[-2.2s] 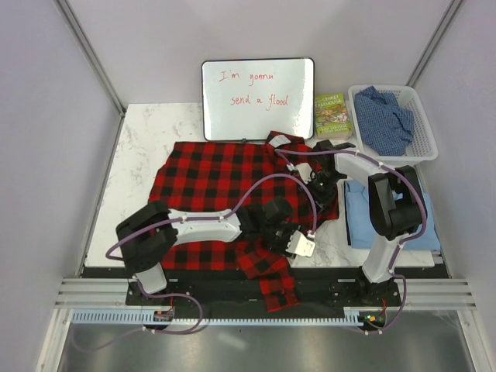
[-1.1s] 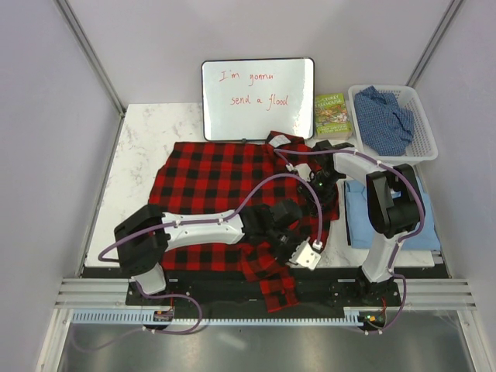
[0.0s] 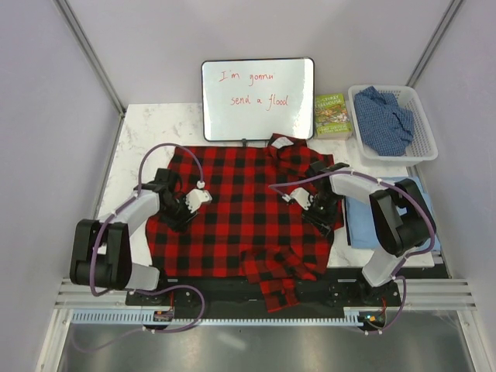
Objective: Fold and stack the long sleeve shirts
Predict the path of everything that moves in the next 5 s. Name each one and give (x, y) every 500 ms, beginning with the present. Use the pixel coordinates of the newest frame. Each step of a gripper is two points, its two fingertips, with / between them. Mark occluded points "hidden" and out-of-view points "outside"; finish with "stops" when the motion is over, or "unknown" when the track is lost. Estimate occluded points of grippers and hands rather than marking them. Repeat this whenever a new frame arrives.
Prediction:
robot's left gripper: (182, 225)/(185, 230) (188, 198)/(194, 210) (173, 160)/(183, 168) (173, 157)/(183, 162) (174, 148)/(182, 154) (177, 148)/(183, 154) (176, 147)/(182, 154) (176, 146)/(183, 152) (178, 140)/(184, 147) (230, 130)/(239, 154) (259, 125)/(272, 138)
robot's right gripper: (324, 236)/(326, 232) (297, 194)/(303, 184) (272, 175)/(281, 167) (282, 145)/(282, 145) (288, 124)/(288, 124) (293, 125)/(299, 119) (307, 171)/(315, 162) (310, 175)/(317, 166) (303, 149)/(303, 149) (279, 132)/(279, 132) (282, 114)/(282, 114)

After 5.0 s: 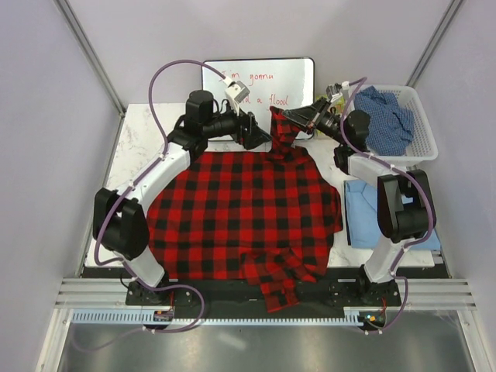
robot's left gripper: (259, 125)/(272, 137) (274, 134)/(276, 135) (259, 131)/(259, 131) (247, 158)/(247, 158) (246, 154)/(246, 154) (245, 155)/(245, 155) (238, 103)/(238, 103) (223, 92)/(231, 109) (168, 126)/(174, 137) (178, 143)/(182, 151) (177, 152)/(179, 155)
robot's right gripper: (282, 114)/(282, 114) (273, 115)/(273, 115) (286, 119)/(294, 116) (292, 156)/(297, 140) (276, 168)/(280, 152) (268, 154)/(268, 153) (277, 154)/(277, 154) (278, 128)/(278, 128) (283, 121)/(283, 121) stops

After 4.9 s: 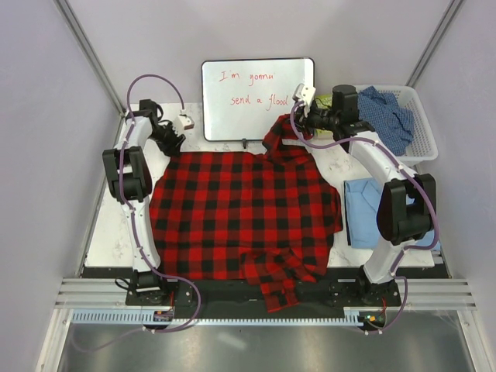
red and black plaid shirt: (243, 215) (243, 211) (242, 209) (242, 211) (241, 214) (241, 222) (240, 227) stops
robot's left gripper: (176, 150)/(180, 156) (178, 147)/(178, 147) (173, 150)/(173, 150) (170, 144)/(170, 144) (164, 150)/(164, 150) (163, 173)/(163, 173) (165, 191)/(165, 191) (163, 194)/(166, 200) (170, 164)/(176, 172) (195, 169)/(200, 180) (192, 166)/(201, 180)
robot's right gripper: (286, 120)/(286, 120) (293, 105)/(293, 105) (296, 111)/(296, 111) (296, 115)/(296, 115) (299, 118)/(299, 118) (306, 144)/(306, 144) (298, 174)/(298, 174) (294, 187)/(294, 187) (284, 205)/(284, 188) (278, 170)/(288, 160) (267, 174)/(272, 171)

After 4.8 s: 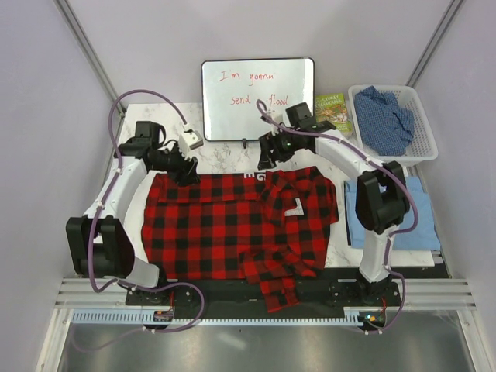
robot's left gripper: (194, 170)/(201, 181) (191, 165)/(201, 179) (216, 199)/(220, 216) (254, 201)/(252, 220) (277, 194)/(271, 213) (273, 216)/(273, 216) (265, 253)/(265, 253) (262, 270)/(262, 270) (257, 235)/(257, 235) (262, 228)/(262, 228) (253, 216)/(253, 216)
robot's right gripper: (260, 167)/(272, 160) (273, 190)/(273, 190) (292, 239)/(290, 232) (302, 227)/(302, 212) (303, 200)/(308, 191) (304, 182)/(308, 177) (286, 177)/(288, 174) (278, 193)/(282, 186) (289, 211)/(292, 186) (272, 228)/(270, 213) (263, 217)/(263, 217)

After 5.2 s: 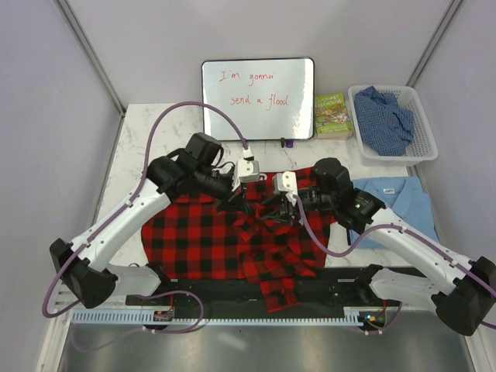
robot's left gripper: (251, 211)/(251, 211) (256, 207)/(256, 207) (224, 197)/(227, 229) (229, 190)/(235, 220) (245, 199)/(248, 224) (245, 212)/(245, 212) (272, 231)/(272, 231) (275, 242)/(275, 242) (222, 198)/(222, 198) (195, 196)/(195, 196) (171, 196)/(180, 199)
robot's right gripper: (261, 218)/(260, 205) (259, 213)/(259, 213) (259, 209)/(259, 209) (258, 211)/(258, 211) (258, 211)/(258, 211) (261, 217)/(261, 195) (276, 183)/(282, 171) (278, 192)/(280, 189) (278, 183)/(285, 171) (284, 191)/(292, 181) (298, 190)/(305, 180)

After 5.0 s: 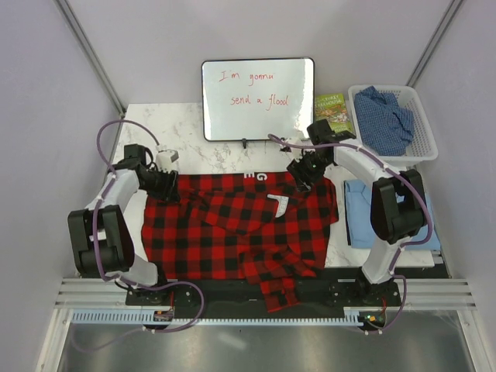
red and black plaid shirt: (240, 228) (241, 216) (242, 206) (242, 206) (242, 205) (242, 205) (242, 205) (243, 201) (245, 192) (246, 185) (246, 184)
robot's left gripper: (171, 198)/(179, 200) (172, 190)/(177, 191) (171, 177)/(183, 182) (180, 215)/(188, 229) (155, 219)/(163, 232) (155, 232)/(157, 247) (157, 243)/(157, 244) (150, 224)/(150, 224) (157, 190)/(157, 190) (159, 181)/(159, 181) (159, 181)/(159, 181)
robot's right gripper: (299, 192)/(306, 182) (302, 186)/(309, 178) (305, 176)/(313, 165) (285, 239)/(286, 222) (272, 228)/(273, 219) (275, 218)/(275, 218) (280, 224)/(280, 224) (285, 215)/(285, 215) (285, 178)/(285, 178) (281, 156)/(281, 156) (276, 152)/(276, 152)

